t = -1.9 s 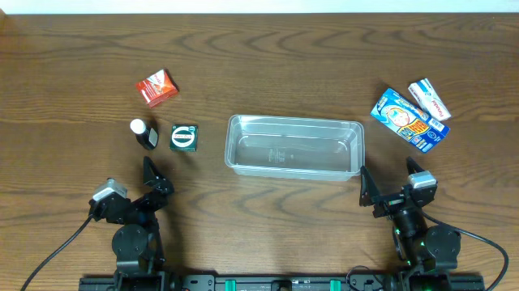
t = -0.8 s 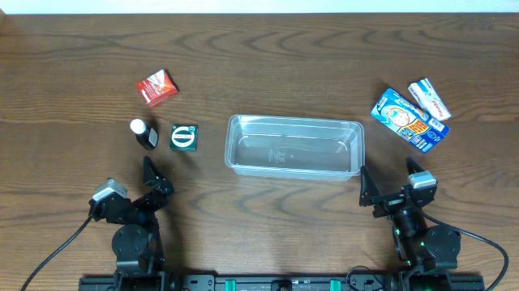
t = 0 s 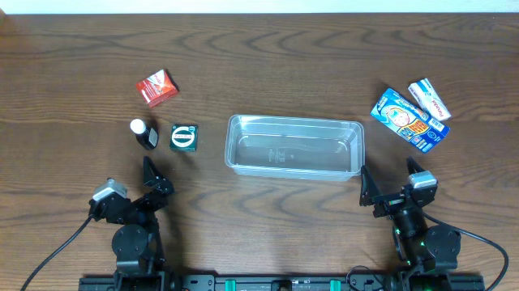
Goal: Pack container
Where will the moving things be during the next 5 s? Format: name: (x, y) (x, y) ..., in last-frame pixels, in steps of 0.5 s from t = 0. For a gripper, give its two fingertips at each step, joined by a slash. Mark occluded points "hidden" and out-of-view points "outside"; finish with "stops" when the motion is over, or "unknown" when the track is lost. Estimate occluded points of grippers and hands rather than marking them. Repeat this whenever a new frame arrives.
blue KoolFever box: (410, 120) (410, 120) (410, 120) (409, 121) (409, 122) (410, 121) (414, 120) (410, 101) (347, 105) (319, 130) (316, 139)
robot's right gripper: (365, 167)/(406, 159) (366, 163)/(409, 149) (393, 86)/(441, 78) (407, 91)/(450, 81) (399, 114)/(422, 107) (413, 119)/(421, 117) (420, 117)/(421, 117) (414, 96)/(414, 96) (362, 98)/(362, 98) (329, 128)/(329, 128) (320, 134)/(320, 134)

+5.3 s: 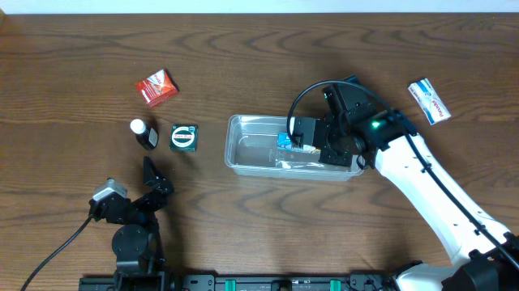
blue KoolFever box: (314, 145) (313, 150) (313, 153) (313, 163) (314, 162) (315, 157) (316, 152) (317, 148) (317, 149) (316, 149) (315, 154)
robot's right gripper: (319, 143)/(319, 143) (317, 148)/(317, 148) (317, 151)/(317, 151) (317, 171)/(320, 142) (313, 166)/(320, 126) (304, 164)/(317, 122) (291, 155)/(306, 124) (312, 135)/(324, 125) (314, 138)/(322, 131) (315, 140)/(322, 135) (315, 146)/(322, 141)

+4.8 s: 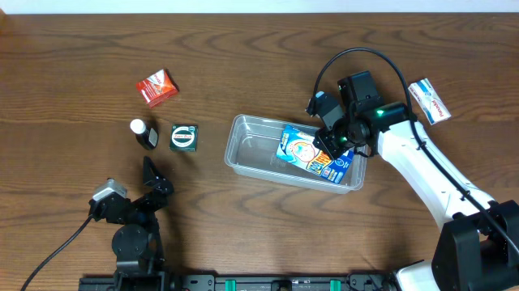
robot's right gripper: (315, 144)/(322, 139) (310, 150)/(330, 136) (318, 147)/(321, 144) (315, 149)/(317, 147) (319, 148)/(321, 146) (320, 148)/(321, 147) (288, 146)/(292, 143) (220, 171)/(251, 147) (241, 155)/(268, 150) (255, 157)/(270, 158) (258, 158)/(271, 158)

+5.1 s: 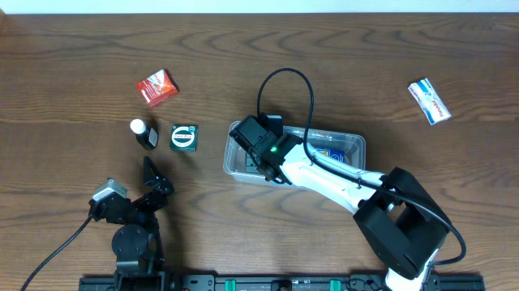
robot's right gripper: (258, 158)/(271, 159) (267, 158)/(280, 159) (260, 160)/(281, 155) (256, 168)/(276, 155) (244, 158)/(271, 137) (345, 69)/(390, 65) (419, 85)/(461, 87) (425, 99)/(465, 100) (419, 85)/(455, 86) (411, 100)/(445, 102) (412, 107)/(443, 105)

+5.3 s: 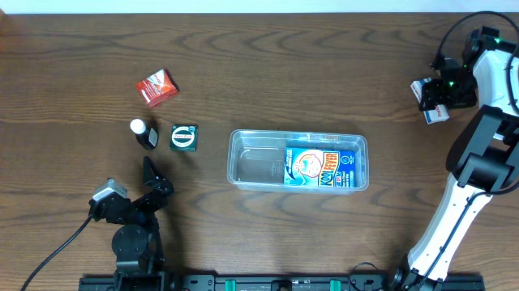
white Panadol box: (430, 100) (426, 91) (422, 82) (405, 72) (348, 93) (342, 150) (347, 174) (339, 171) (332, 167) stops
robot's right gripper: (423, 109)/(447, 107) (427, 109)/(443, 109) (431, 111)/(440, 111) (409, 76)/(418, 74) (351, 112)/(359, 104) (329, 139)/(335, 129) (328, 150)/(334, 141) (327, 142)/(338, 133) (336, 133)/(366, 123) (376, 99)/(421, 95) (437, 103)/(487, 107)

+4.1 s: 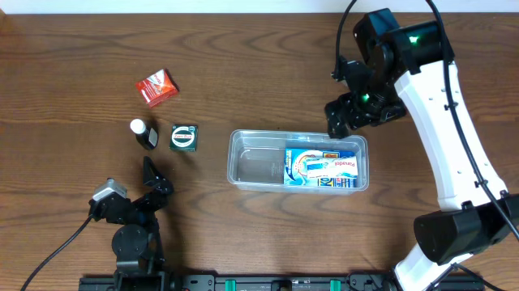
robot's left gripper: (112, 177)/(147, 158) (112, 177)/(147, 158) (112, 177)/(147, 158) (117, 176)/(155, 160) (115, 142)/(162, 131) (133, 122)/(175, 113) (134, 70)/(177, 75) (116, 67)/(154, 78) (125, 78)/(159, 93) (132, 80)/(161, 99) (144, 68)/(169, 90)
robot's right gripper: (332, 134)/(371, 121) (390, 96)/(435, 96) (439, 104)/(490, 107) stops

